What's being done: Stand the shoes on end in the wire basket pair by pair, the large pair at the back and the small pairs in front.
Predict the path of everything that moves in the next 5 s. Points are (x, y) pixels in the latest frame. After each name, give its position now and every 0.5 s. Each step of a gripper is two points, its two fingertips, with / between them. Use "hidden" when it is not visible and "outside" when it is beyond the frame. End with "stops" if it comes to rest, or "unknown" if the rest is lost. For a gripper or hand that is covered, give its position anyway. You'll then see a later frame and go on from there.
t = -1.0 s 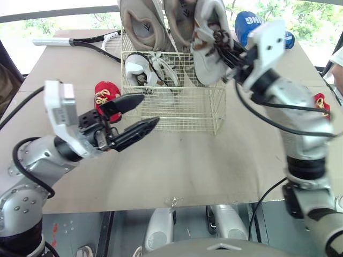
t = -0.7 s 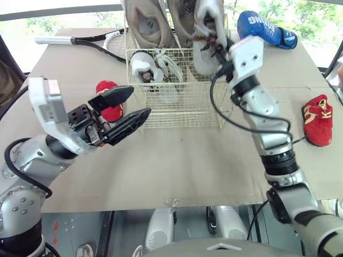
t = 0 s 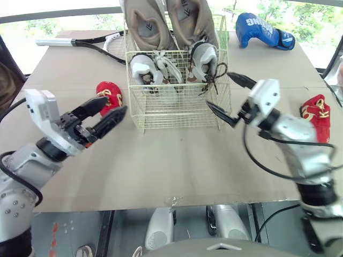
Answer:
small red shoe: (110, 101) (110, 101) (129, 94) (148, 87) (175, 98) (198, 118) (202, 131) (202, 119) (181, 84) (144, 77) (142, 89)
left gripper: (108, 99)/(128, 107) (106, 128)/(118, 113) (114, 111)/(124, 111) (123, 94)/(130, 108) (146, 91)/(146, 113) (177, 101)/(170, 117) (177, 96)/(167, 119) (157, 85)/(150, 115) (124, 102)/(128, 121) (90, 127)/(100, 141) (78, 130)/(89, 143)
right gripper: (206, 101)/(227, 73) (215, 144)/(225, 107) (227, 125)/(236, 90) (240, 107)/(247, 72) (241, 97)/(245, 63) (208, 113)/(208, 93) (205, 121)/(206, 116) (211, 113)/(213, 107) (198, 86)/(200, 80) (159, 84)/(162, 80) (159, 97)/(165, 87)

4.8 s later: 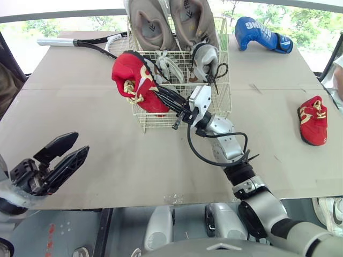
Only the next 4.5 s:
small red shoe: (139, 84) (148, 96) (148, 96) (148, 96) (148, 96) (148, 96) (148, 96) (152, 95) stops
small red shoe: (317, 121) (317, 121) (317, 121) (317, 121) (317, 121) (315, 119) (262, 70) (206, 55) (206, 72) (205, 89)
left gripper: (78, 133)/(89, 146) (78, 125)/(89, 139) (155, 122)/(165, 142) (193, 109)/(204, 128) (195, 114)/(204, 137) (195, 115)/(202, 139) (169, 100)/(181, 118) (147, 97)/(159, 114) (143, 108)/(155, 123) (139, 119)/(150, 133)
right gripper: (154, 91)/(157, 87) (167, 107)/(176, 88) (246, 114)/(270, 96) (310, 118)/(329, 109) (314, 119)/(327, 101) (318, 117)/(324, 108) (265, 78)/(274, 71) (211, 63)/(218, 57) (216, 92)/(227, 77) (221, 122)/(236, 97)

